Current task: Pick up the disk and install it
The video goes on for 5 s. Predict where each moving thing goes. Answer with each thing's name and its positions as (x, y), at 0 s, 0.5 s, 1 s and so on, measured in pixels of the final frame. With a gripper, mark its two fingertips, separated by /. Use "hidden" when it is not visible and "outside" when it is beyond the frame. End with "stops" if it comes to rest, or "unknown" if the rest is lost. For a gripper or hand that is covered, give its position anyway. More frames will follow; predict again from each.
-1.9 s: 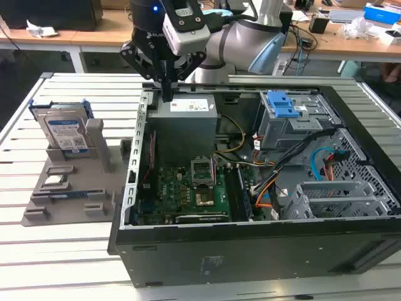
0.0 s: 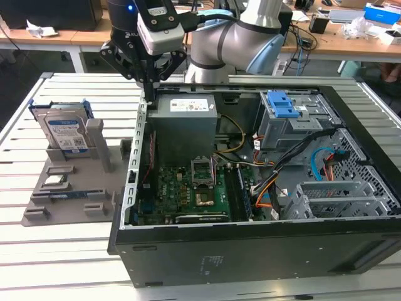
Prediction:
black robot gripper: (147, 101)/(152, 101) (143, 101)/(148, 101) (139, 101)/(144, 101) (135, 101)/(140, 100) (130, 101)/(136, 100) (125, 101)/(131, 100) (120, 101)/(125, 100) (115, 102)/(120, 100) (110, 102)/(116, 100) (106, 102)/(112, 100) (101, 102)/(107, 100)

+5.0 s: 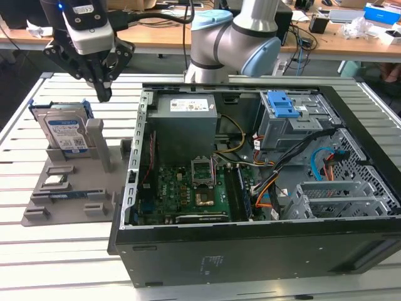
black robot gripper: (101, 102)/(107, 100) (98, 102)/(103, 100) (94, 102)/(99, 100) (90, 102)/(95, 100) (84, 102)/(89, 100) (81, 102)/(87, 100) (78, 102)/(84, 100) (74, 102)/(80, 100) (69, 102)/(75, 100) (61, 102)/(67, 100) (56, 102)/(62, 100)

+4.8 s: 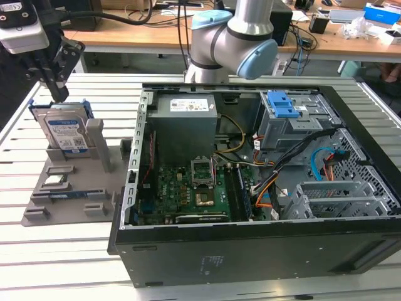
black robot gripper: (58, 102)/(64, 100) (54, 102)/(60, 100) (47, 102)/(54, 100) (39, 102)/(46, 100) (35, 102)/(41, 100) (30, 102)/(36, 100) (25, 102)/(32, 100) (20, 102)/(27, 100) (15, 102)/(21, 100) (11, 102)/(17, 100) (9, 102)/(16, 100)

